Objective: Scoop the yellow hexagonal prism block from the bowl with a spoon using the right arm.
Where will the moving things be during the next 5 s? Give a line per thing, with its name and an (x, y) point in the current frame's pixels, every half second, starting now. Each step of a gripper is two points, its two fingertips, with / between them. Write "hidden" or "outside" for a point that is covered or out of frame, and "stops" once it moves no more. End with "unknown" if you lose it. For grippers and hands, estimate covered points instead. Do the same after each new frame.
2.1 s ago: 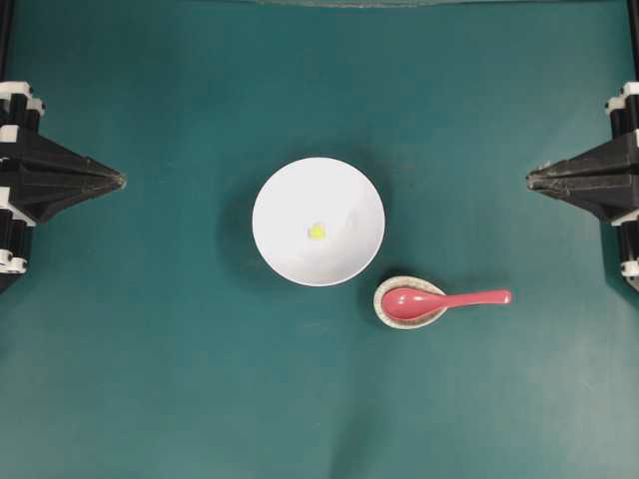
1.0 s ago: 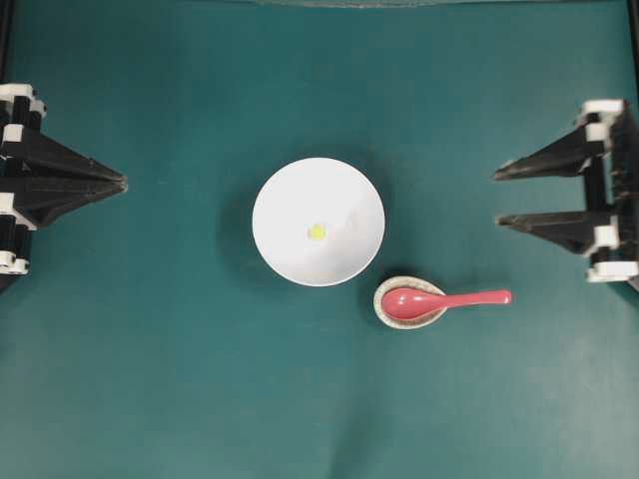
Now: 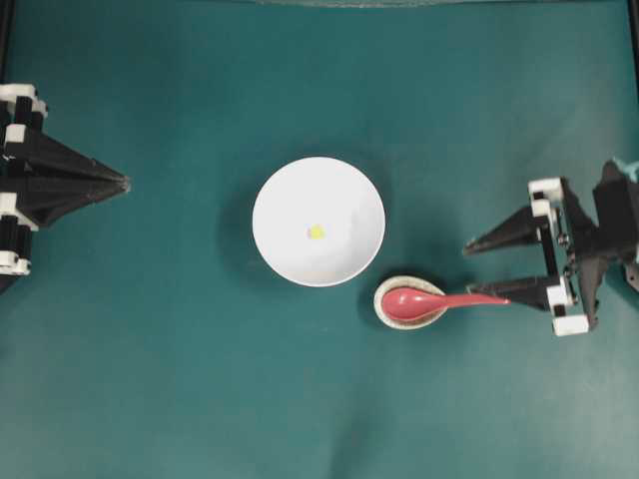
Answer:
red spoon: (439, 302) (439, 302) (439, 302) (439, 302) (439, 302) (439, 302) (439, 302) (438, 302) (434, 307) (439, 285) (430, 256)
robot's right gripper: (481, 301)/(472, 239) (472, 318)/(464, 260) (469, 326)/(462, 273) (469, 324)/(463, 273) (470, 320)/(465, 269) (467, 321)/(462, 271) (466, 322)/(461, 273) (465, 315)/(461, 282) (463, 321)/(459, 287) (472, 300)/(469, 266) (464, 269)/(465, 235)

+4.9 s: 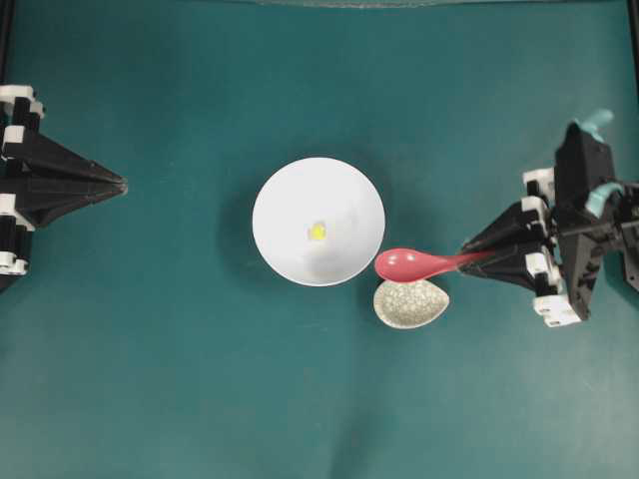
red spoon: (432, 263) (424, 229) (413, 219) (399, 222) (380, 216) (372, 213) (361, 216) (349, 221) (338, 225) (314, 222) (309, 222)
yellow hexagonal prism block: (316, 232) (316, 232) (316, 232) (316, 232) (316, 232) (316, 232) (311, 232) (305, 233) (300, 234) (277, 228) (272, 227)
robot's right gripper: (468, 276)/(467, 242) (455, 239)/(460, 207) (442, 231)/(449, 197) (426, 231)/(433, 196) (405, 226)/(412, 192) (395, 221)/(402, 187) (378, 223)/(385, 190) (368, 226)/(375, 194) (350, 230)/(357, 198) (327, 227)/(335, 195) (322, 228)/(331, 196)

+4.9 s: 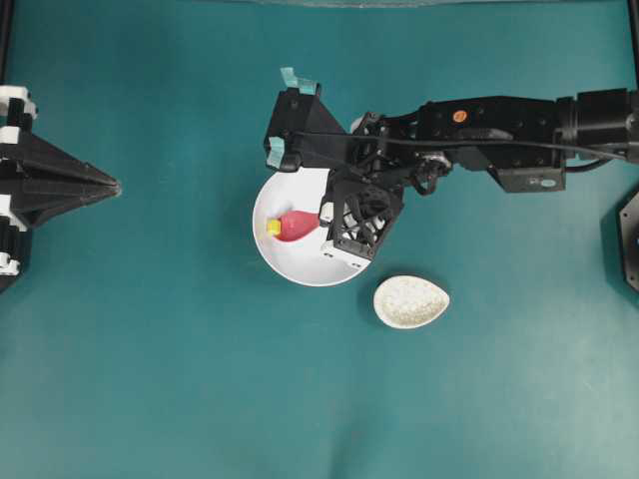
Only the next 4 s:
red spoon: (310, 223) (306, 222) (307, 220) (309, 215) (309, 210) (311, 203) (317, 191) (332, 176) (338, 175)
yellow hexagonal prism block: (273, 228) (269, 225) (270, 224) (272, 218) (272, 213) (274, 205) (281, 190) (301, 174) (306, 173)
robot's right gripper: (322, 228)/(331, 196) (317, 227)/(326, 195) (321, 224)/(329, 192) (324, 221)/(333, 188) (328, 219)/(336, 186) (333, 212)/(342, 179) (343, 202)/(352, 168) (367, 191)/(374, 155) (372, 191)/(379, 155)

